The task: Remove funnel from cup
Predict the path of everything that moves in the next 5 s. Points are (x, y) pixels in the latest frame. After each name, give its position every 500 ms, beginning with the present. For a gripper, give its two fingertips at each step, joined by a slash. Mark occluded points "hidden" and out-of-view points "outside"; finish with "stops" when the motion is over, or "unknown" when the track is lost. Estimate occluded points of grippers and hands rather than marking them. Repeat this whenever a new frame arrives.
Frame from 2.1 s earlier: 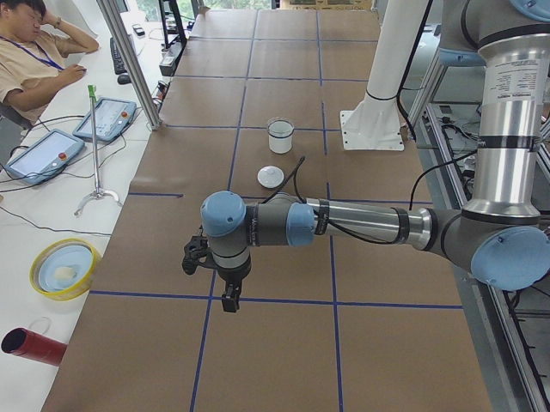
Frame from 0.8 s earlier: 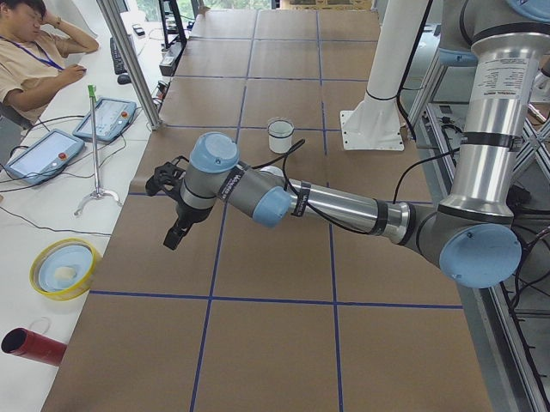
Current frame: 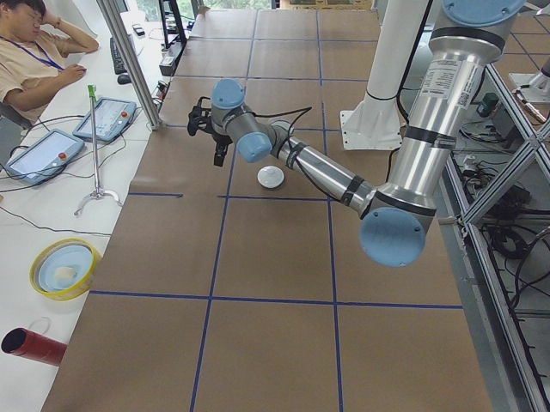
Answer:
clear glass funnel: hidden hidden hidden (280, 129) (280, 128) (280, 128) (280, 112) (249, 113) (219, 114) (192, 138) (194, 145)
robot's left gripper: (220, 163)/(226, 141) (252, 122)/(249, 104) (271, 118)/(265, 105) (277, 126)/(272, 115) (277, 125)/(274, 119) (277, 118)/(277, 118) (278, 102)/(277, 101) (252, 79)/(252, 79) (215, 88)/(214, 88) (187, 126)/(186, 125) (188, 151)/(187, 151)

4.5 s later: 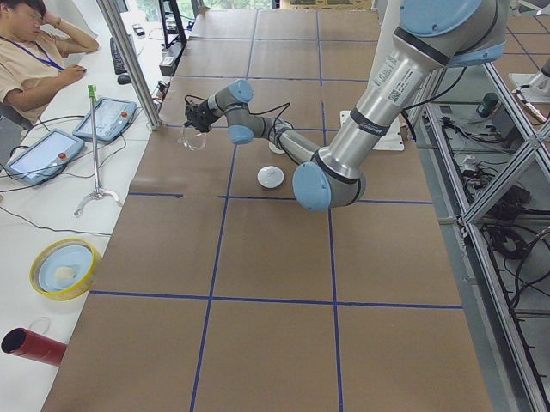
clear glass funnel: (192, 138) (194, 145) (195, 151) (196, 158) stops
robot's left gripper: (187, 126)/(186, 125) (188, 151)/(187, 151) (188, 153)/(187, 152) (192, 141)/(185, 126) (207, 144)/(200, 123) (236, 159)/(235, 140) (263, 166)/(263, 149) (274, 174)/(274, 157) (274, 179)/(275, 163) (274, 179)/(274, 165) (269, 179)/(269, 165)

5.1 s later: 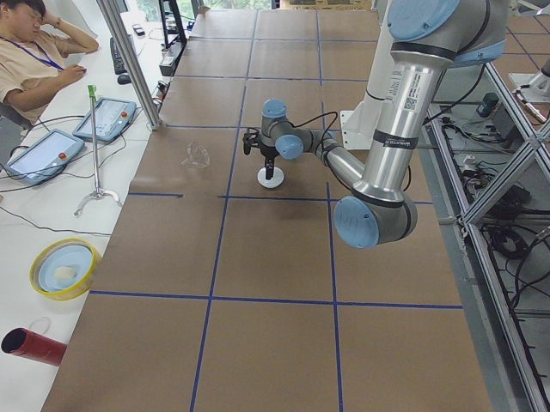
round white lid: (271, 177) (271, 177) (271, 173) (271, 167) (272, 160) (269, 131) (274, 126) (279, 125) stops
robot's left gripper: (268, 179)/(268, 165) (268, 180)/(268, 166) (269, 179)/(268, 166) (269, 174)/(269, 168) (270, 163)/(270, 157) (268, 128)/(266, 122) (273, 121)/(271, 116) (278, 123)/(276, 118) stops

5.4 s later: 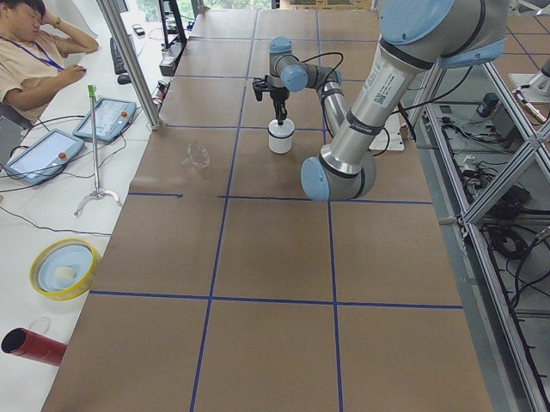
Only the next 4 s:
robot's left gripper: (280, 125)/(279, 120) (280, 126)/(279, 121) (280, 126)/(278, 121) (279, 128)/(275, 115) (260, 135)/(260, 119) (236, 184)/(238, 163) (243, 274)/(246, 245) (259, 305)/(261, 273) (259, 306)/(261, 274)

